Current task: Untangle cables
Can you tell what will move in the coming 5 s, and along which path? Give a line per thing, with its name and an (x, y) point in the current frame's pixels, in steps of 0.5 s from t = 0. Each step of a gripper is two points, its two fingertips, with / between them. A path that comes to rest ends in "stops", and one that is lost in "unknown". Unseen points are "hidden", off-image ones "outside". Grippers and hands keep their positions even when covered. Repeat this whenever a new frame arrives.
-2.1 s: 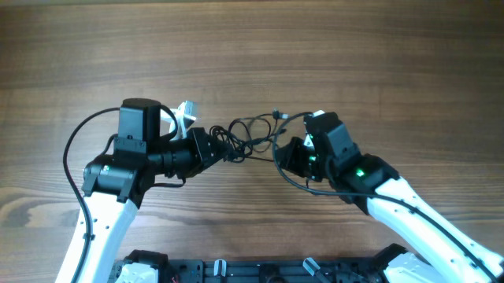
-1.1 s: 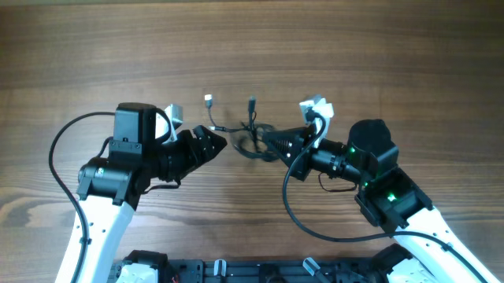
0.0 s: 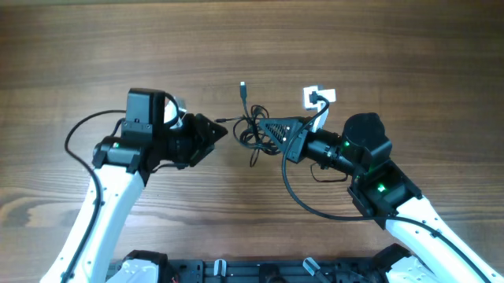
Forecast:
tangled black cable bundle: (254, 130) (254, 130) (254, 131) (254, 131) (262, 133) (271, 135) (280, 141) (280, 149) (289, 145) (291, 143) (292, 143)
robot's left gripper: (214, 145)/(226, 132) (232, 161)/(242, 149) (232, 172)/(253, 152) (230, 172)/(255, 171) (244, 155)/(251, 154) (191, 137)/(197, 134) (235, 150)/(249, 149) (231, 151)/(265, 158) (226, 144)/(260, 159) (237, 147)/(271, 160) (254, 142)/(269, 146)
robot's right gripper: (262, 123)/(262, 122) (262, 123)/(262, 123) (262, 123)/(262, 123) (262, 123)/(263, 123) (266, 120)/(266, 120) (283, 129)/(283, 129) (284, 126)/(284, 126) (291, 126)/(291, 126) (306, 122)/(305, 122) stops

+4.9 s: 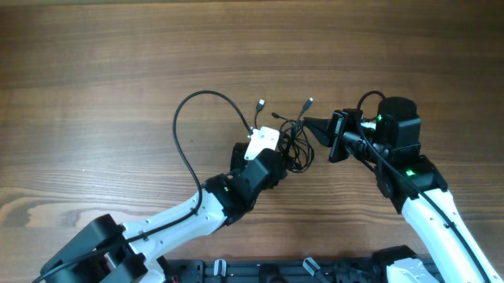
tangled black cable bundle: (291, 143) (296, 141) (294, 140) (293, 138) (293, 133) (298, 139) (298, 138) (297, 138) (297, 137) (296, 136) (292, 131)
robot's left gripper: (251, 145)/(277, 154) (245, 136)/(245, 136) (244, 147)/(274, 163) (249, 143)/(282, 162) (235, 129)/(272, 137) (250, 142)/(284, 139) (251, 152)/(266, 135) (256, 173)/(266, 143) (271, 167)/(273, 138) (281, 166)/(282, 151) (255, 127)/(255, 127)
robot's right gripper: (305, 120)/(305, 120) (303, 122)/(303, 122) (303, 122)/(303, 122) (303, 122)/(303, 122) (303, 121)/(303, 122) (303, 121)/(303, 122) (303, 121)/(303, 122) (303, 122)/(303, 122) (303, 122)/(303, 122) (303, 122)/(303, 122) (311, 135)/(311, 135)

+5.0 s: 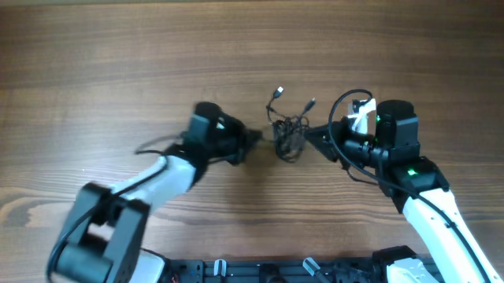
tangled black cable bundle: (289, 131) (332, 133) (331, 151) (315, 169) (313, 171) (313, 168) (265, 156) (263, 153) (262, 146) (256, 129) (251, 135)
robot's left gripper: (259, 132)/(259, 132) (174, 126)/(174, 126) (161, 134)/(162, 132) (181, 143)/(198, 121) (243, 159)/(265, 141) (258, 166)/(279, 143) (241, 157)/(258, 135) (236, 186)/(246, 173) (251, 170)/(254, 167) (243, 133)/(243, 133) (237, 142)/(237, 142)
robot's right gripper: (307, 134)/(307, 134) (399, 134)/(399, 135) (381, 134)/(381, 135) (320, 117)/(340, 122) (323, 142)/(344, 167) (323, 152)/(335, 165) (274, 99)/(275, 100) (314, 104)/(326, 123) (319, 127)/(334, 140) (312, 152)/(329, 158) (263, 164)/(267, 158)

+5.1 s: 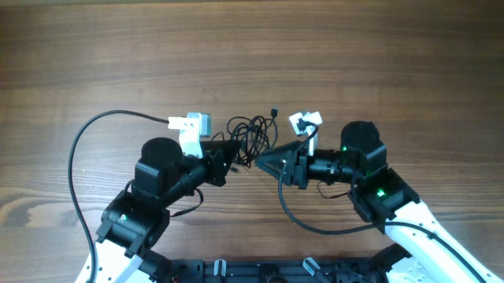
tangled black cable bundle: (250, 139) (251, 141) (228, 141) (234, 149) (262, 162) (260, 164) (262, 161) (263, 155) (264, 143) (257, 136) (256, 136)
robot's left gripper: (238, 143)/(238, 143) (241, 146)/(241, 146) (173, 133)/(173, 133) (202, 128)/(202, 128) (196, 171)/(219, 146) (235, 165)/(249, 145) (259, 165)/(261, 155) (273, 111)/(273, 111) (270, 112)/(270, 112) (258, 105)/(258, 105) (258, 106)/(258, 106)
robot's right gripper: (255, 161)/(260, 156) (261, 139)/(261, 139) (384, 125)/(384, 125) (358, 127)/(371, 134) (322, 140)/(338, 140) (319, 138)/(335, 148) (319, 138)/(335, 149) (319, 143)/(334, 153) (296, 142)/(305, 145) (287, 156)/(288, 139) (270, 165)/(274, 149)

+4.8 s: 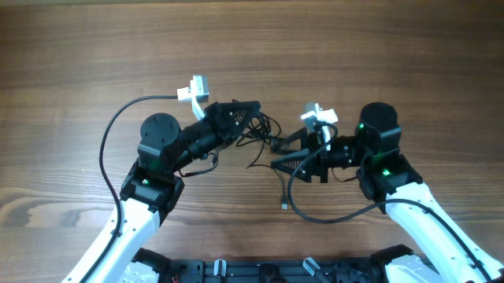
tangled black cable bundle: (257, 136) (254, 136) (250, 134) (232, 135) (232, 138) (232, 140) (237, 142) (256, 141) (305, 134) (326, 139) (288, 133)
robot's left gripper: (258, 105)/(258, 105) (254, 106)/(254, 106) (253, 108)/(253, 108) (228, 102)/(228, 102) (231, 111)/(231, 111) (232, 111)/(232, 111) (234, 113)/(234, 112) (245, 116)/(245, 115) (173, 99)/(173, 99) (191, 107)/(191, 101) (205, 139)/(208, 119)
robot's right gripper: (272, 164)/(272, 150) (282, 146)/(286, 126) (259, 153)/(260, 147) (255, 157)/(260, 145) (253, 150)/(261, 132) (240, 163)/(242, 158) (240, 161)/(244, 156) (247, 156)/(247, 156) (381, 129)/(381, 129) (327, 125)/(328, 125) (313, 155)/(340, 175)

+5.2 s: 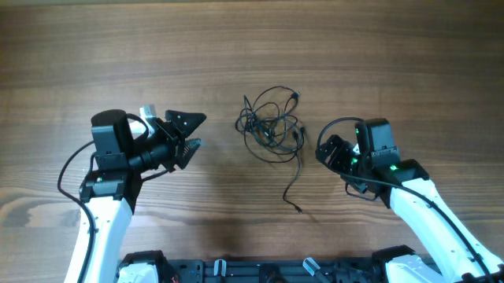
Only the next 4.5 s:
tangled black cable bundle: (272, 131) (273, 131) (272, 131) (259, 133) (243, 139) (251, 146) (255, 155) (230, 153) (248, 150) (263, 156)
robot's left gripper: (200, 139)/(204, 118) (220, 128)/(232, 115) (239, 124)/(246, 121) (225, 123)/(225, 123) (223, 124)/(223, 124) (229, 136)/(229, 136) (198, 137)/(198, 137) (174, 120)/(174, 120) (251, 121)/(251, 121) (259, 147)/(260, 147)
robot's right gripper: (317, 150)/(344, 171) (311, 140)/(335, 162) (310, 140)/(334, 162) (286, 149)/(306, 156) (241, 174)/(256, 156) (266, 155)/(266, 155) (381, 145)/(381, 145) (392, 154)/(398, 162) (320, 150)/(331, 153) (301, 139)/(322, 150)

